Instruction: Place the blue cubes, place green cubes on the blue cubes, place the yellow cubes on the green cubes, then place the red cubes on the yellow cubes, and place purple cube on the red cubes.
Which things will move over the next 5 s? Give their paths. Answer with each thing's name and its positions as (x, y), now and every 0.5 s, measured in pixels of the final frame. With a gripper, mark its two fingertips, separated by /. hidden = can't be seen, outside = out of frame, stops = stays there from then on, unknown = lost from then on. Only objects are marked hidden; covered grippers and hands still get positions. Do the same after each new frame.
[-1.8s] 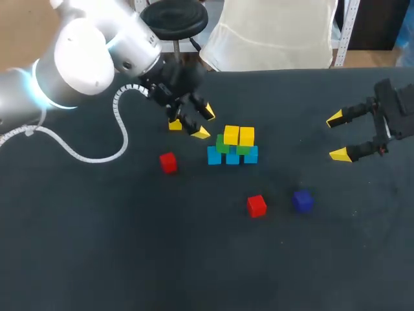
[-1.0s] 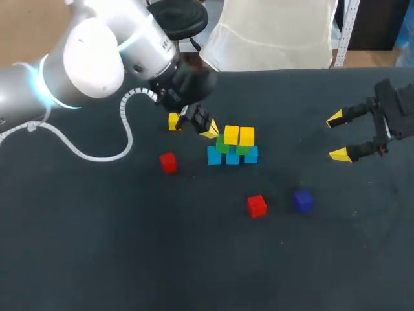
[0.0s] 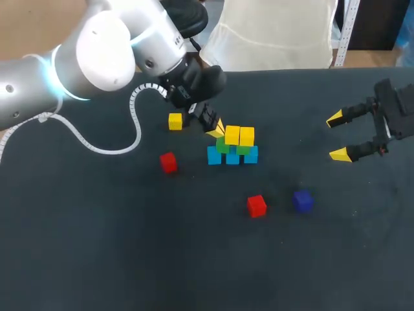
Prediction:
yellow cube: (175, 122) (175, 122) (175, 122) (175, 122) (175, 122) (175, 122) (176, 121) (181, 117) (195, 121) (204, 125) (212, 131)
robot's left gripper: (222, 134)/(222, 134) (222, 135)/(222, 135) (207, 112)/(203, 127) (181, 100)/(177, 125) (175, 101)/(173, 126) (173, 102)/(170, 126) (174, 111)/(173, 124) (178, 107)/(177, 115) (194, 111)/(193, 120) (206, 117)/(204, 127) (210, 122)/(208, 131)

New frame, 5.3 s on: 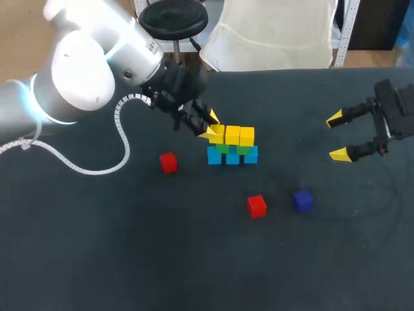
robot's left gripper: (216, 124)/(214, 134) (218, 125)/(216, 134) (218, 125)/(216, 134) (218, 125)/(216, 134) (218, 125)/(216, 134) (219, 124)/(217, 134) (218, 113)/(212, 140) (175, 112)/(175, 138) (160, 127)/(151, 157) (176, 139)/(153, 167) (185, 151)/(150, 170)

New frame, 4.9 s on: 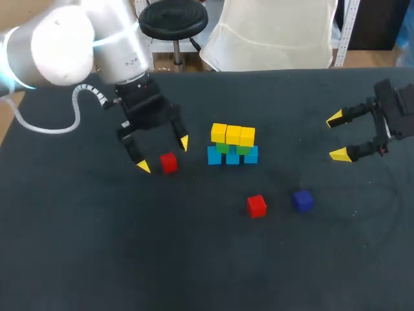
red cube: (168, 163) (168, 163) (168, 163) (168, 163) (169, 159) (168, 143) (180, 125) (202, 114) (215, 115) (223, 119) (225, 122)
robot's left gripper: (184, 150)/(150, 169) (185, 154)/(151, 170) (186, 156)/(152, 171) (183, 158)/(156, 169) (177, 158)/(167, 162) (177, 138)/(169, 144) (182, 100)/(177, 107) (211, 101)/(207, 108) (229, 105)/(225, 112) (233, 109)/(230, 116) (233, 113)/(229, 120)

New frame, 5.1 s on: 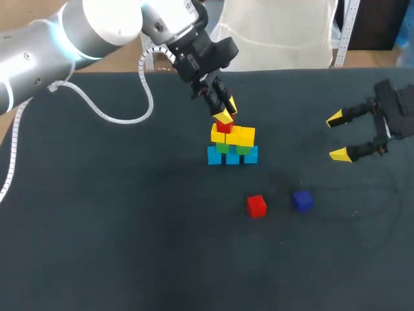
robot's left gripper: (233, 113)/(230, 120) (235, 114)/(231, 121) (235, 114)/(232, 121) (238, 110)/(230, 124) (231, 92)/(217, 115) (178, 91)/(165, 113) (149, 104)/(136, 129) (145, 103)/(135, 132) stops
robot's right gripper: (332, 155)/(329, 125) (332, 155)/(329, 125) (332, 155)/(329, 125) (332, 155)/(329, 125) (332, 155)/(329, 125) (332, 155)/(329, 125) (332, 155)/(329, 125) (332, 155)/(329, 125) (316, 156)/(309, 124) (297, 180)/(289, 144) (283, 217)/(273, 179)

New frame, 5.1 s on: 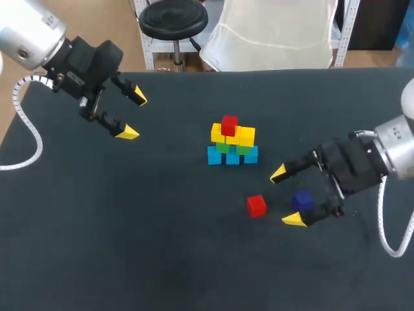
red cube: (257, 206) (257, 206) (257, 206) (257, 206) (260, 196) (268, 172) (271, 147) (261, 132) (248, 129) (245, 128) (243, 127)
robot's right gripper: (284, 219)/(273, 181) (280, 220)/(267, 183) (270, 217)/(255, 183) (267, 215)/(256, 188) (261, 209)/(256, 197) (268, 182)/(266, 170) (277, 147)/(278, 135) (258, 132)/(260, 120) (249, 132)/(251, 121) (247, 131)/(249, 120) (244, 130)/(246, 120)

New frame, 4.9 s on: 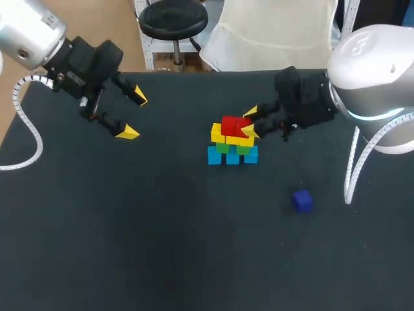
purple cube: (302, 201) (302, 201) (302, 201) (302, 201) (302, 201) (302, 201) (302, 201) (302, 201) (302, 200) (293, 173) (277, 127)
robot's right gripper: (245, 130)/(247, 120) (245, 128)/(247, 118) (244, 128)/(245, 118) (243, 129)/(245, 117) (249, 137)/(253, 107) (304, 175)/(293, 140) (323, 200)/(303, 167) (313, 211)/(295, 178) (309, 206)/(300, 190) (302, 179)/(299, 168) (281, 122)/(281, 111)

